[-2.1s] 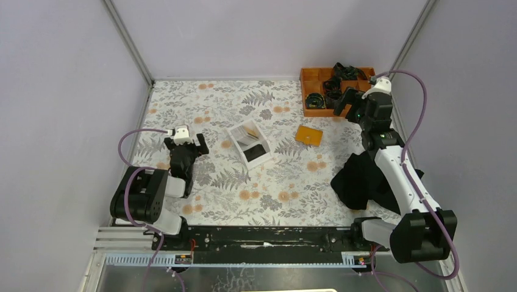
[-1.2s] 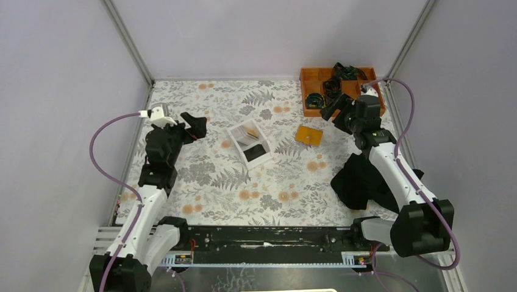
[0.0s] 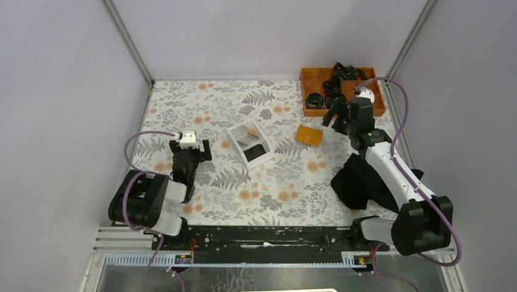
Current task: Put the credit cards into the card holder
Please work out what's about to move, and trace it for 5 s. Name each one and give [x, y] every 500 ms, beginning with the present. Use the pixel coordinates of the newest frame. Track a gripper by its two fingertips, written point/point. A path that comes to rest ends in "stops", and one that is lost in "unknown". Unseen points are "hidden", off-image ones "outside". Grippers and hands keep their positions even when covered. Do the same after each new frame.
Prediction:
robot's right gripper: [325, 117]/[343, 124] [322, 131]/[339, 138] [319, 129]/[336, 136] [319, 133]/[336, 139] [321, 128]/[338, 133] [321, 127]/[339, 132] [321, 126]/[339, 132] [321, 127]/[339, 132] [322, 130]/[340, 134] [324, 145]/[342, 151] [321, 147]/[338, 154]

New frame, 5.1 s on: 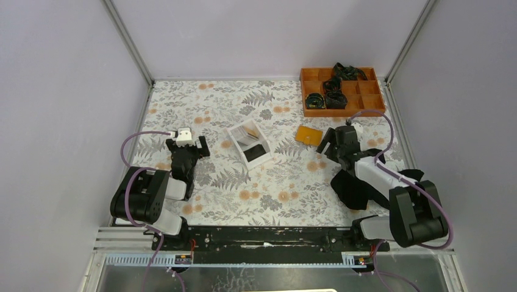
orange card holder: [309, 136] [309, 136] [308, 136] [308, 135] [304, 133] [301, 131] stops
robot's left gripper: [183, 139]/[204, 137] [183, 139]/[204, 137] [183, 139]/[204, 137] [183, 139]/[204, 137] [183, 139]/[204, 137] [181, 137]/[202, 135] [176, 126]/[197, 119] [195, 130]/[214, 124] [201, 132]/[219, 128] [201, 134]/[219, 129] [214, 133]/[232, 131]
robot's right gripper: [319, 147]/[335, 155] [313, 137]/[327, 144] [310, 133]/[323, 140] [310, 133]/[322, 140] [312, 134]/[318, 137] [314, 135]/[314, 135] [312, 134]/[312, 134] [304, 120]/[309, 123] [296, 129]/[301, 132] [295, 134]/[295, 134] [295, 128]/[295, 128]

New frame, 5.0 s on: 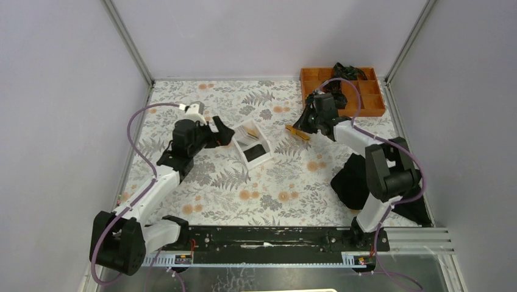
orange card holder: [298, 132] [298, 140] [303, 146] [307, 152] [309, 153] [312, 152] [315, 152] [315, 151] [315, 152] [308, 155] [295, 153]
robot's left gripper: [216, 132]/[235, 131] [247, 134]/[266, 136] [262, 124]/[281, 125] [283, 133]/[302, 134] [292, 142]/[311, 143] [290, 156]/[310, 157] [288, 161]/[307, 163] [284, 159]/[304, 162] [282, 149]/[303, 152] [276, 124]/[299, 125] [259, 131]/[282, 131]
robot's right gripper: [294, 126]/[294, 126] [297, 124]/[297, 124] [307, 128]/[307, 128] [306, 146]/[306, 146] [308, 158]/[308, 158] [310, 160]/[310, 160] [310, 159]/[310, 159] [306, 156]/[311, 156] [304, 159]/[309, 160] [297, 146]/[302, 147] [290, 141]/[299, 142]

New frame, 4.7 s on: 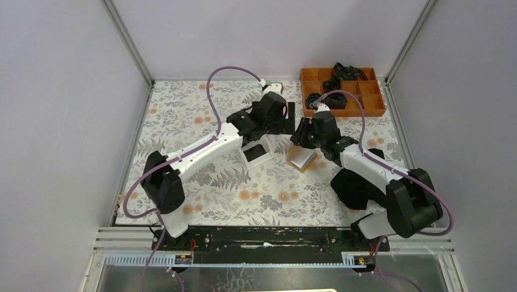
robot's left gripper: [269, 124]/[292, 125] [255, 131]/[278, 131] [243, 132]/[265, 130] [216, 142]/[237, 134] [217, 152]/[236, 142] [219, 153]/[237, 144] [220, 152]/[238, 142] [220, 151]/[237, 142] [221, 150]/[238, 141] [221, 148]/[233, 137] [232, 136]/[241, 131]
robot's right gripper: [291, 138]/[298, 139] [290, 141]/[300, 142] [277, 133]/[286, 133] [250, 127]/[259, 126] [242, 133]/[252, 131] [241, 134]/[250, 133] [243, 132]/[246, 131] [245, 131]/[248, 130] [252, 127]/[252, 127] [254, 121]/[254, 121] [261, 117]/[261, 117]

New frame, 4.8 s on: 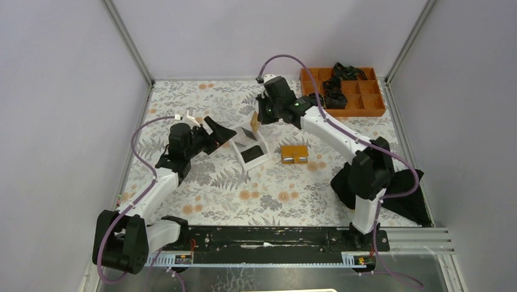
gold credit card: [254, 123] [261, 134] [259, 150] [256, 151] [256, 151] [256, 152] [251, 147] [242, 141] [239, 139] stops
robot's left gripper: [227, 140]/[237, 132] [239, 133]/[247, 131] [246, 137]/[250, 138] [252, 142]/[254, 144] [255, 147]/[256, 147] [255, 149]/[255, 149] [251, 144]/[251, 144] [240, 137]/[240, 137] stops
robot's right gripper: [259, 119]/[259, 119] [269, 128]/[269, 128] [267, 144]/[267, 144] [264, 143]/[264, 143] [263, 142]/[263, 142] [262, 142]/[263, 142] [270, 139]/[278, 139] [287, 152]/[297, 148] [291, 161]/[301, 155] [292, 161]/[302, 154] [292, 153]/[301, 146]

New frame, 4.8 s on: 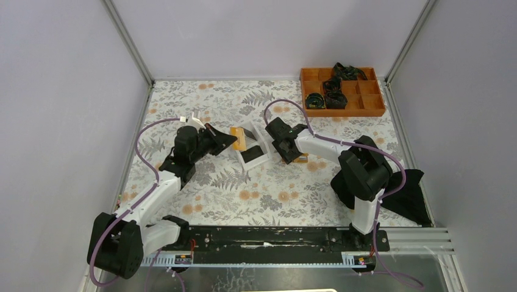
orange card holder: [294, 154] [295, 150] [296, 147] [294, 148] [306, 157] [297, 155] stops
gold credit card: [238, 139] [238, 140] [238, 140] [254, 149] [274, 150] [281, 154] stops
robot's left gripper: [238, 138]/[238, 138] [238, 139]/[238, 139] [238, 139]/[238, 139] [255, 149]/[255, 149] [278, 150]/[278, 150] [283, 153]/[283, 153] stops
robot's right gripper: [293, 158]/[302, 151] [291, 150]/[299, 145] [295, 141]/[295, 141] [297, 137]/[297, 137] [308, 151]/[309, 151] stops

